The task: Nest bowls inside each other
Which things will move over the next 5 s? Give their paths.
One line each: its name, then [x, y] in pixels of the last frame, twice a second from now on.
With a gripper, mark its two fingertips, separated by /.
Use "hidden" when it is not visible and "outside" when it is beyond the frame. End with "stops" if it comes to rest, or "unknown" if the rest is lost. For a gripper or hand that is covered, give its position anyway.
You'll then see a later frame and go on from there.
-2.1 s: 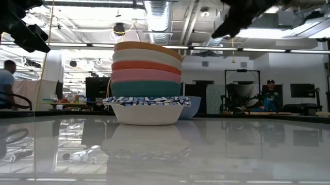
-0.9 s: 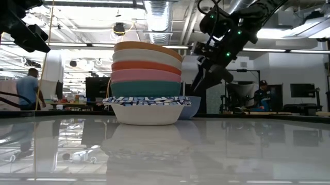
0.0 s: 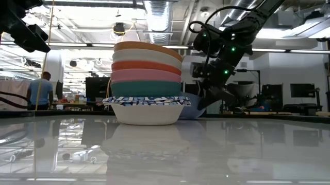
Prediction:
blue bowl: [189, 106] [197, 100] [202, 96] [204, 89] [180, 32] [150, 16] [156, 24] [158, 23] [161, 21] [161, 21] [152, 33]
robot's right gripper: [199, 109]/[196, 105] [198, 107]/[198, 106] [199, 104]/[199, 104] [196, 96]/[196, 95] [172, 40]/[172, 40] [151, 16]/[151, 16] [165, 28]/[165, 28] [173, 24]/[173, 24] [176, 21]/[176, 21] [181, 19]/[180, 18] [179, 45]/[178, 45]

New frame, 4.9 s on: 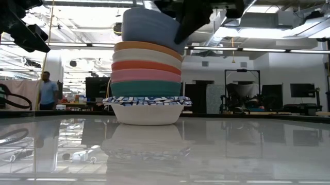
blue bowl: [154, 33] [147, 33] [147, 38] [147, 43] [146, 47] [146, 51] [145, 52] [145, 47] [143, 47] [142, 50] [142, 51]
robot's right gripper: [178, 42]/[178, 42] [173, 41]/[173, 40] [174, 40]/[174, 40] [174, 41]/[173, 42] [177, 58]/[177, 58] [172, 58]/[170, 58] [173, 59]/[166, 60] [159, 29]/[151, 31] [158, 43]/[153, 44] [153, 42]/[147, 44] [151, 26]/[143, 30]

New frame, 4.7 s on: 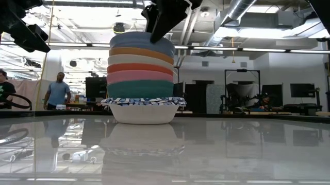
robot's right gripper: [154, 41]/[146, 44] [148, 20]/[141, 25] [144, 38]/[139, 41] [141, 43]/[136, 45] [130, 24]/[126, 27] [108, 15]/[108, 18] [111, 44]/[112, 44] [104, 30]/[106, 31] outside outside outside

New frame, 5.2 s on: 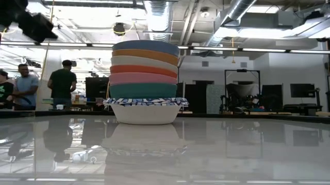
robot's left gripper: [58, 37]/[44, 29] outside outside outside outside outside [20, 2]/outside [22, 17]/outside [52, 31]/[26, 19] [75, 47]/[61, 39] [78, 50]/[65, 42]
robot's right gripper: outside outside outside outside outside [289, 12]/[272, 28] [281, 35]/[268, 46] [281, 53]/[268, 60] [273, 45]/[262, 52] [258, 34]/[254, 41] [262, 45]/[256, 51]

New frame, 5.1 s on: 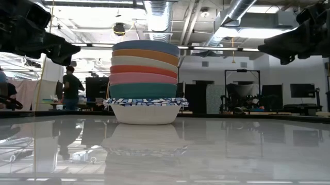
robot's left gripper: [79, 51]/[65, 44] [79, 55]/[66, 49] [82, 59]/[72, 52] stops

